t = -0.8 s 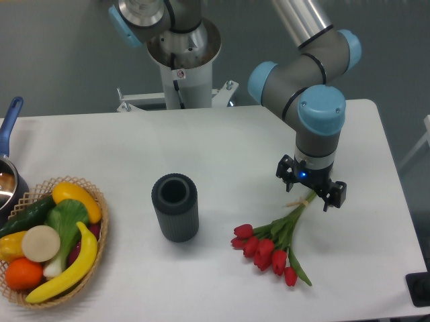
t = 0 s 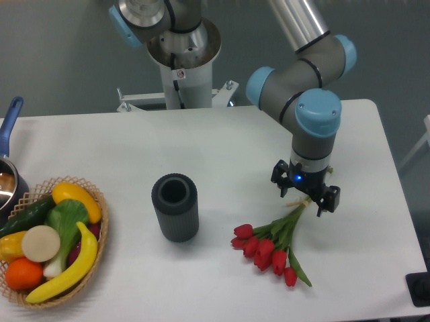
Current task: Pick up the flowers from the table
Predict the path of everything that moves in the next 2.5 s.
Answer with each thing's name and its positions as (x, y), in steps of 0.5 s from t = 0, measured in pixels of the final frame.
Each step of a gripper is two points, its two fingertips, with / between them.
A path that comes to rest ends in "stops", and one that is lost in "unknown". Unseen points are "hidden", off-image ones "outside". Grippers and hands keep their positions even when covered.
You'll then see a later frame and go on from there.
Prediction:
bunch of red tulips: (278, 235) (278, 235) (278, 235) (280, 236) (296, 237) (312, 239)
gripper: (320, 213)/(286, 196) (304, 221)/(274, 203) (303, 228)/(275, 211) (288, 228)/(285, 225) (302, 229)/(298, 228) (325, 222)/(321, 220)

